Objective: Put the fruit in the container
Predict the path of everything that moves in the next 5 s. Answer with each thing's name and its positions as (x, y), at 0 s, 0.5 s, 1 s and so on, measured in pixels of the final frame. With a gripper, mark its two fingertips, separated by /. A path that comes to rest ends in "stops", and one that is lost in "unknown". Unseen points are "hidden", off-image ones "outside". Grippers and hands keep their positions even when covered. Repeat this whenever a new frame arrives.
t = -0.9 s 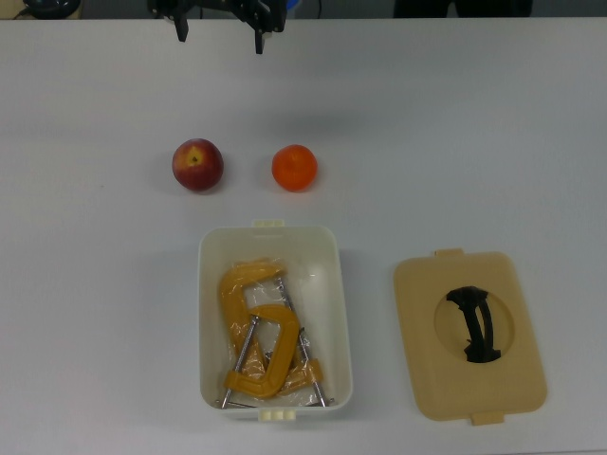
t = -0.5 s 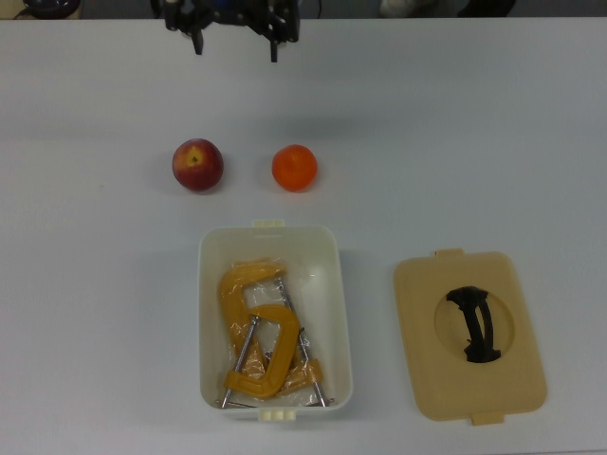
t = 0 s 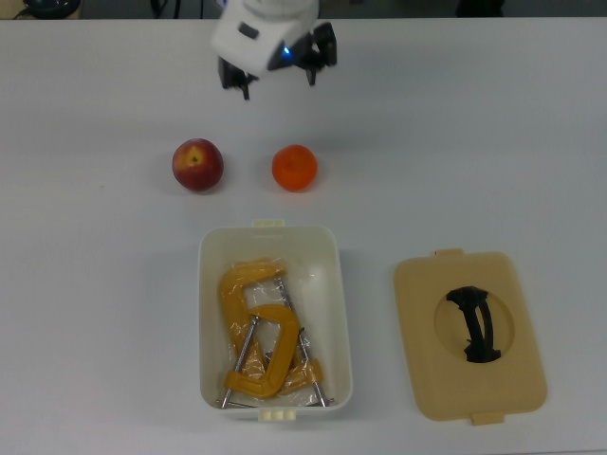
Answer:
orange: (294, 168) (294, 168) (293, 168) (283, 176) (266, 212) (269, 277) (265, 282) stops
red apple: (197, 165) (197, 165) (197, 165) (197, 165) (197, 165) (197, 165) (197, 165) (197, 165) (198, 165) (212, 190) (259, 244)
gripper: (249, 95)/(309, 83) (269, 148)/(320, 134) (271, 165)/(312, 154) (256, 163)/(300, 155) (239, 214)/(292, 209) (233, 245)/(300, 242) (221, 165)/(278, 150) (171, 158)/(225, 144) (174, 173)/(223, 158) (164, 176)/(219, 164) (237, 256)/(300, 252)

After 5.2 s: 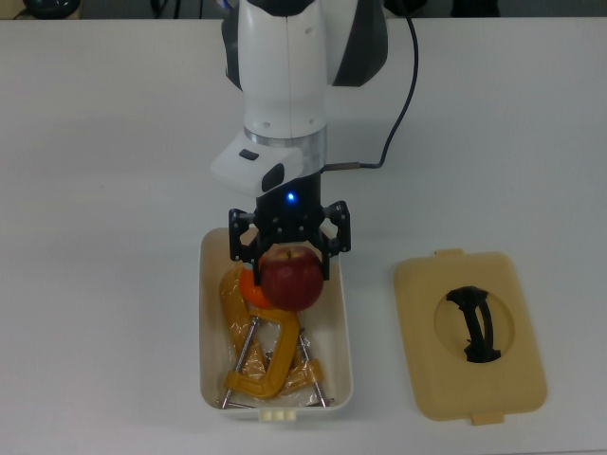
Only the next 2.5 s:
red apple: (290, 278) (308, 338) stops
gripper: (260, 281)/(322, 276) (244, 259)/(313, 259) (221, 138)/(290, 148) (210, 50)/(281, 60) (192, 47)/(263, 59) (146, 27)/(220, 37)

